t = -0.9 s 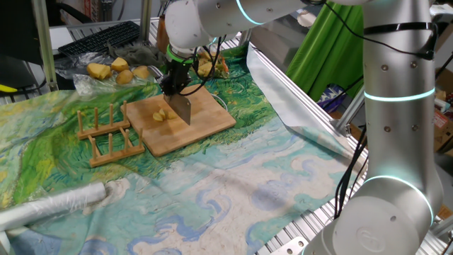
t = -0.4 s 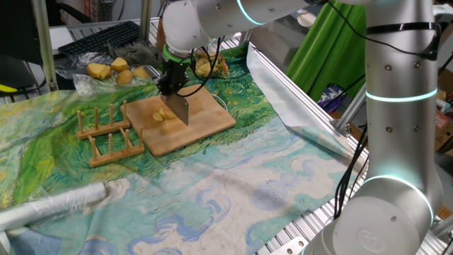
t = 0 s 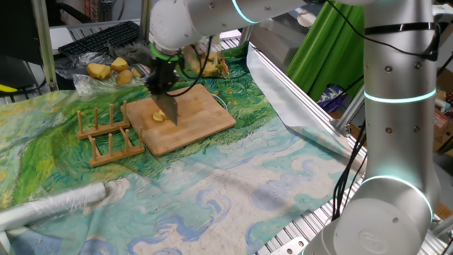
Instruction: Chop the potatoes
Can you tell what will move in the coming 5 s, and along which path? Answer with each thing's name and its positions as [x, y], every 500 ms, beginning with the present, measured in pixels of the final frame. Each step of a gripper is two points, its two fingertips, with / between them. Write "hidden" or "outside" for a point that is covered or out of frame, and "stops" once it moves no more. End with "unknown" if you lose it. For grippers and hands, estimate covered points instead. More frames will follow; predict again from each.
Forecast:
steel cleaver: [164, 103] [152, 103] [146, 102] [141, 102] [138, 103] [138, 103] [139, 102] [140, 101] [138, 101] [132, 102] [127, 106]
gripper: [153, 99]/[153, 99] [142, 99]/[143, 98] [136, 97]/[136, 97] [131, 96]/[131, 96] [130, 96]/[130, 95] [129, 96]/[130, 95] [129, 95]/[129, 95] [130, 96]/[130, 96] [125, 97]/[125, 97] [121, 98]/[121, 98] [118, 103]/[118, 102]

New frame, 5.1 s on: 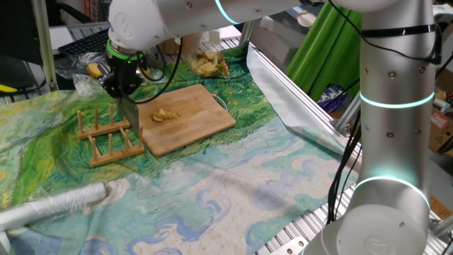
steel cleaver: [127, 107] [127, 113] [127, 117] [126, 120] stops
gripper: [118, 103]/[118, 103] [119, 108]/[119, 108] [119, 115]/[120, 115] [118, 122]/[119, 122] [120, 122]/[120, 122] [119, 122]/[120, 122] [119, 123]/[120, 122] [117, 123]/[122, 122] [115, 122]/[127, 119] [119, 117]/[132, 115] [132, 106]/[139, 104]

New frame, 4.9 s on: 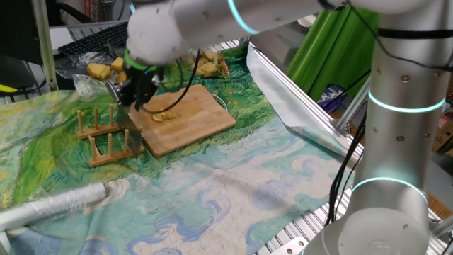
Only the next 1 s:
gripper: [128, 109]/[138, 107] [142, 100]/[145, 99] [154, 98]/[154, 98]

